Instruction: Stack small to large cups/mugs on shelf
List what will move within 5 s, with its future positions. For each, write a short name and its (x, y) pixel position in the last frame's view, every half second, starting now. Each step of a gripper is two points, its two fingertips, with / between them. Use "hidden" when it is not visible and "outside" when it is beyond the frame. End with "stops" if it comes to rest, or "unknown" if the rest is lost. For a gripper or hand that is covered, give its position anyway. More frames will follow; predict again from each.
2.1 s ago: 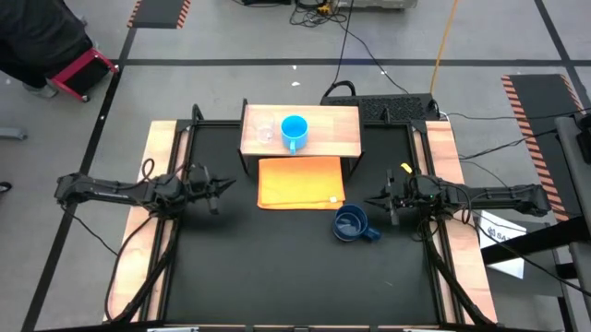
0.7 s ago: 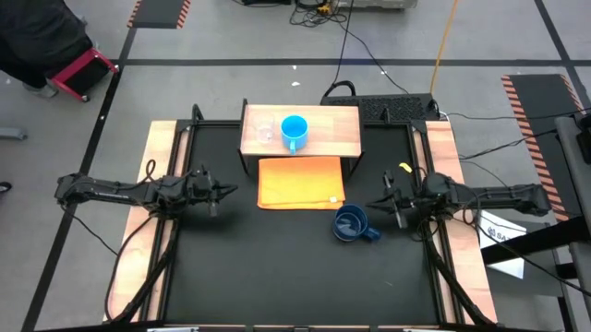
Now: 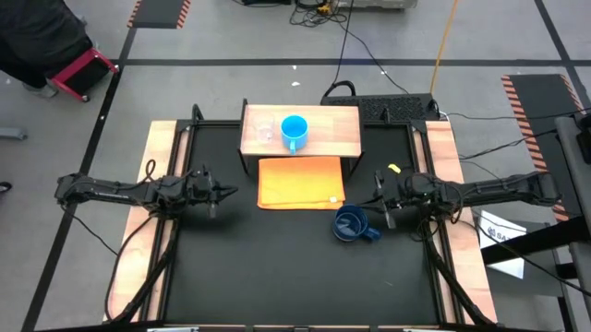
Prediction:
right gripper: (356, 205)/(356, 207) (346, 208)/(347, 210) (342, 207)/(343, 208) (341, 206)/(342, 207) (344, 204)/(344, 206) (346, 205)/(347, 207) (348, 207)/(349, 209) (350, 208)/(351, 211) (349, 207)/(351, 213) stops

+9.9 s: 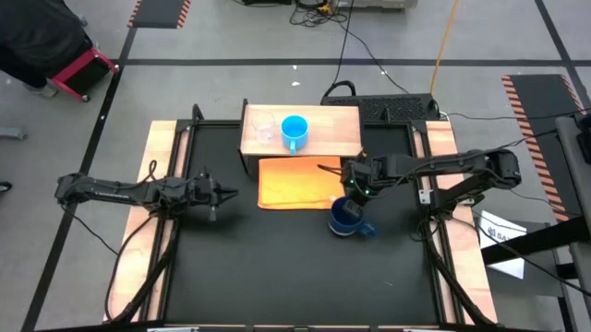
large dark blue mug: (349, 217) (349, 205) (348, 193) (351, 185) (363, 177) (370, 172) (365, 168) (357, 165) (348, 158) (338, 142) (334, 129)
right gripper: (347, 201)/(348, 204) (348, 190)/(349, 192) (348, 178)/(349, 181) (351, 172)/(352, 174) (363, 163)/(364, 166) (372, 159)/(373, 162) (368, 156)/(369, 159) (362, 153)/(362, 156) (354, 146)/(354, 149) (344, 130)/(344, 133) (340, 116)/(339, 119)

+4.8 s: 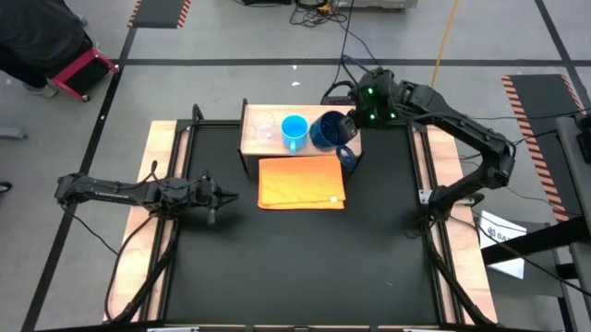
right gripper: (339, 121)/(338, 124) (341, 109)/(340, 112) (339, 113)/(338, 115) (340, 112)/(339, 114) (339, 114)/(338, 116) (339, 117)/(338, 119) stops

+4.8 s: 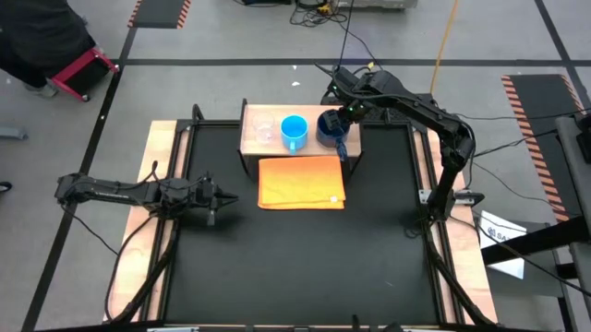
right gripper: (338, 119)/(337, 122) (337, 119)/(336, 122) (336, 120)/(334, 122) (335, 119)/(333, 123) (334, 117)/(330, 126) (334, 115)/(330, 126) (352, 122)/(349, 134) (373, 132)/(373, 143) (395, 142)/(396, 152) (383, 177)/(383, 181) (388, 184)/(388, 187)

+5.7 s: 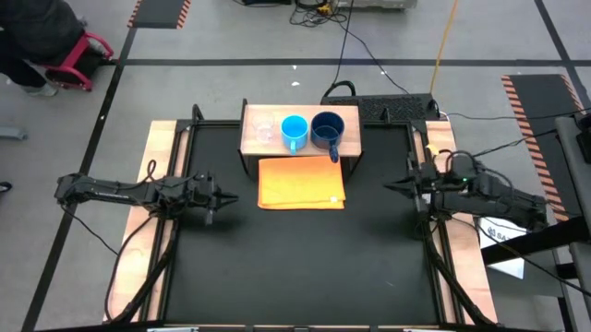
right gripper: (382, 184)/(382, 186) (370, 193)/(370, 195) (370, 196)/(370, 198) (370, 201)/(370, 202) stops

